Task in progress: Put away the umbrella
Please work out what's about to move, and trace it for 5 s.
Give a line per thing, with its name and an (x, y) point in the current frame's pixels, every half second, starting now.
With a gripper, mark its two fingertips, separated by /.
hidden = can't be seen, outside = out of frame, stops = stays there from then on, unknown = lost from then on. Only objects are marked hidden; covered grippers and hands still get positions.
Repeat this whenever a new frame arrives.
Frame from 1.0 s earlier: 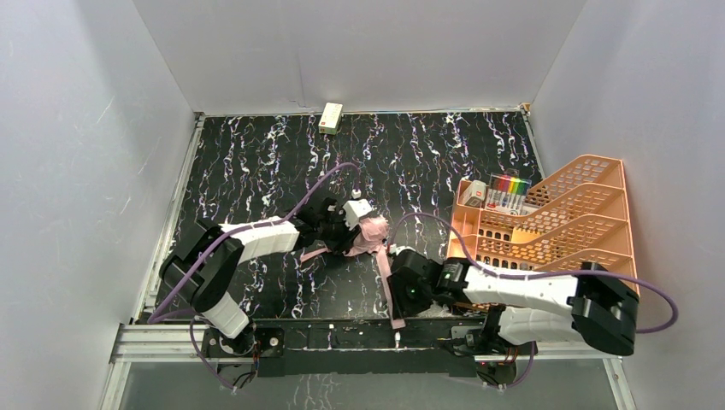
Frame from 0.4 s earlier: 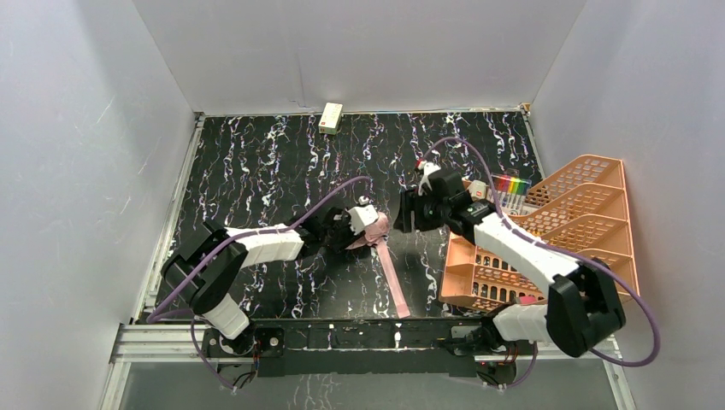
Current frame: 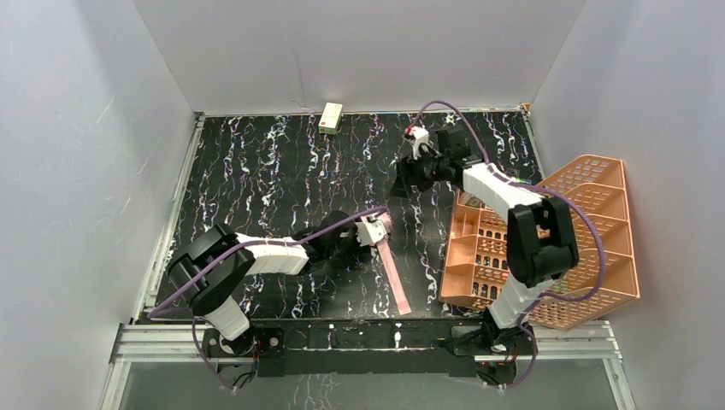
robot's left gripper: (349, 228)/(352, 236) (349, 222)/(352, 229) (349, 222)/(352, 229) (345, 222)/(350, 233) (326, 212)/(342, 228) (316, 202)/(338, 220) (340, 201)/(356, 226) (353, 201)/(362, 221) (355, 214)/(361, 231) (354, 220)/(358, 232) (357, 231)/(360, 237)
robot's right gripper: (388, 193)/(404, 182) (373, 213)/(380, 194) (375, 224)/(379, 211) (374, 223)/(376, 215) (375, 219)/(377, 208) (374, 224)/(376, 213) (376, 229)/(378, 218) (377, 229)/(378, 218) (377, 229)/(378, 218) (377, 230)/(378, 219) (380, 237)/(383, 221)

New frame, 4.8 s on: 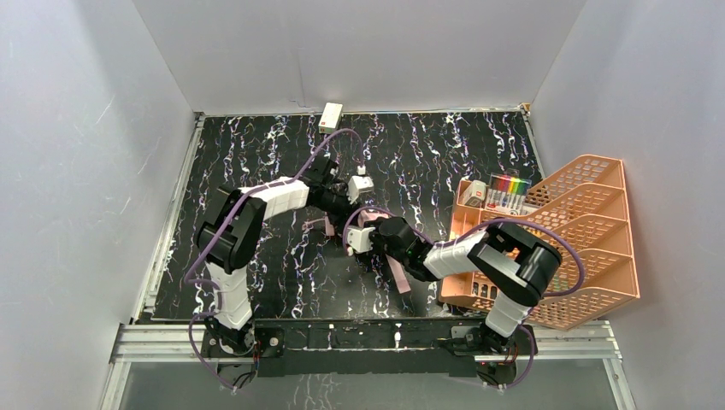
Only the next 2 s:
robot's right gripper: (377, 230)/(378, 219) (379, 238)/(387, 217) (392, 264)/(414, 254) (400, 277)/(421, 272) (409, 276)/(413, 275)

